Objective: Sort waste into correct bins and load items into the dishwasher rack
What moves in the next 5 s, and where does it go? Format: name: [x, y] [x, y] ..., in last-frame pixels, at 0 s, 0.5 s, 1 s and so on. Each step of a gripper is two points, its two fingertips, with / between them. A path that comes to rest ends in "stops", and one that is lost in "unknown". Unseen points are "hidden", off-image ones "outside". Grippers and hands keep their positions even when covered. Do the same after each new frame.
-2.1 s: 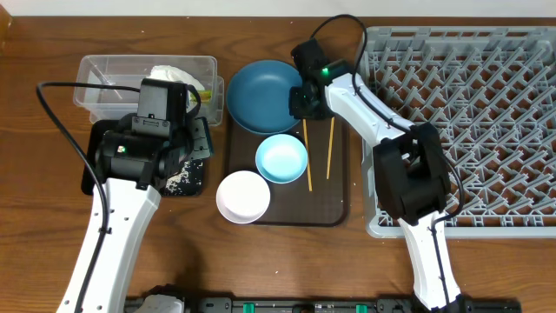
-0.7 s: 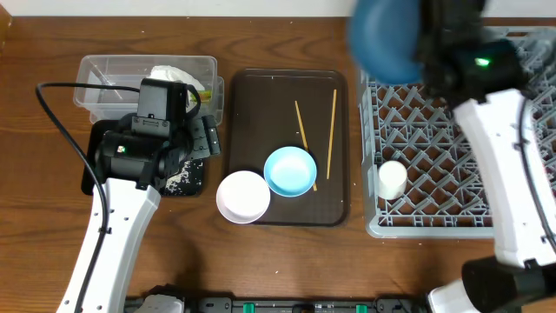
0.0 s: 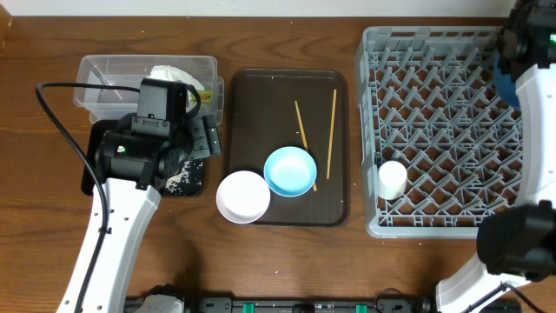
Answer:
dark blue plate: [520, 70] hidden [526, 54] [526, 60] stops
light blue bowl: [289, 171] [289, 171] [289, 171] [289, 171] [289, 171] [289, 171] [289, 171] [289, 171] [293, 171] [298, 168] [340, 108]
robot's right gripper: outside outside outside outside [528, 42]/outside [467, 29]/[509, 0] [359, 61]/[401, 44] [300, 138]/[323, 130] [312, 169]/[322, 166] [319, 168]/[319, 168] [361, 100]/[361, 100]

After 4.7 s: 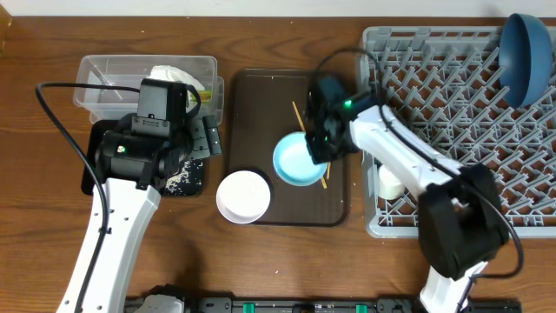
light blue bowl: [300, 158] [367, 75] [437, 24] [428, 48] [409, 60] [396, 68] [388, 74] stops
robot's right gripper: [322, 152]/[322, 152] [416, 64]/[416, 64] [453, 25]/[453, 25] [439, 42]/[439, 42] [412, 45]/[419, 41] [397, 54]/[418, 39] [367, 59]/[395, 41] [300, 83]/[342, 66] [256, 159]/[282, 151] [257, 184]/[272, 180] [270, 184]/[270, 184]

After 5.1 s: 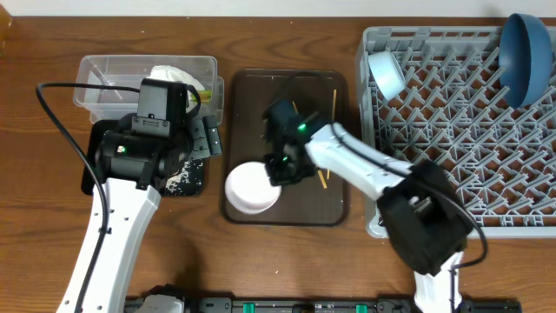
pale pink bowl: [253, 187] [388, 117] [459, 87] [437, 110] [422, 119] [407, 128] [397, 134] stops
wooden chopstick: [309, 145] [309, 145] [309, 145] [309, 145] [309, 145] [309, 145] [309, 145] [309, 145] [309, 145] [310, 141] [315, 119]
robot's right gripper: [279, 179]/[279, 179] [434, 106]/[434, 106] [465, 107]/[465, 107] [440, 100]/[440, 100] [431, 103]/[431, 103] [394, 120]/[420, 100] [379, 111]/[410, 90] [308, 95]/[338, 82] [298, 153]/[310, 147] [307, 166]/[319, 160] [318, 172]/[318, 172]

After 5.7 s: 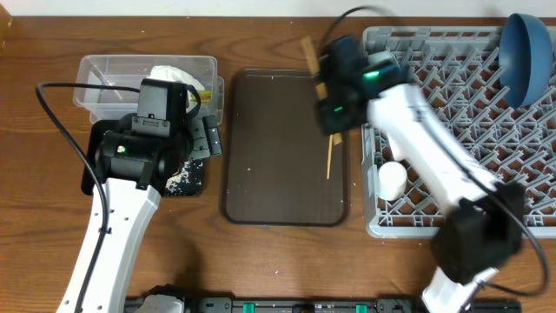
wooden chopstick: [321, 90] [398, 77] [410, 91] [422, 106] [425, 110] stops
wooden chopstick: [331, 134] [331, 134] [331, 134] [331, 134] [331, 134] [331, 135] [334, 129] [367, 83] [436, 83] [435, 85] [424, 94]
robot's right gripper: [340, 119]/[340, 119] [433, 107]/[433, 107] [425, 118]/[444, 116] [374, 89]/[393, 86] [327, 121]/[343, 120] [330, 140]/[336, 140] [332, 144]/[332, 144] [388, 81]/[388, 81] [439, 92]/[439, 92] [434, 96]/[434, 96] [418, 104]/[432, 103]

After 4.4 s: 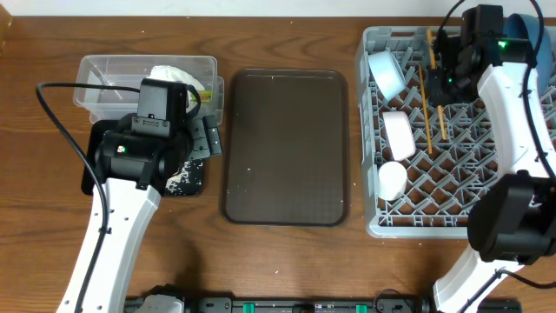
wooden chopstick: [436, 84] [425, 93] [414, 101] [410, 104] stops
robot's left gripper: [167, 137]/[211, 133] [167, 137]/[211, 133] [167, 137]/[211, 133] [167, 137]/[211, 133] [167, 137]/[211, 133] [167, 137]/[211, 133] [167, 137]/[211, 133] [167, 137]/[211, 133] [167, 137]/[211, 133] [159, 107]/[204, 100] [151, 150]/[194, 145]
robot's right gripper: [436, 94]/[436, 94] [419, 103]/[433, 102] [416, 102]/[440, 100] [449, 103]/[514, 91] [476, 143]/[554, 137] [419, 152]/[476, 144] [401, 177]/[450, 168] [395, 183]/[442, 173] stops

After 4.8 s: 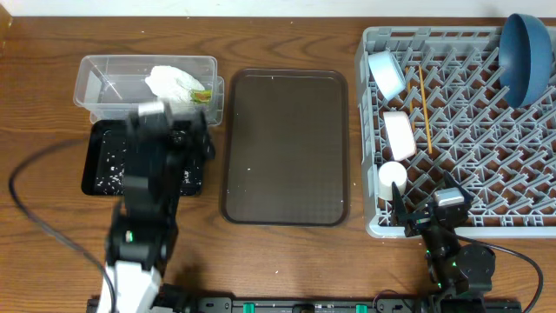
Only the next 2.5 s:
robot's left gripper: [155, 120]/[199, 116] [149, 171]/[191, 166] [154, 179]/[195, 175] stops

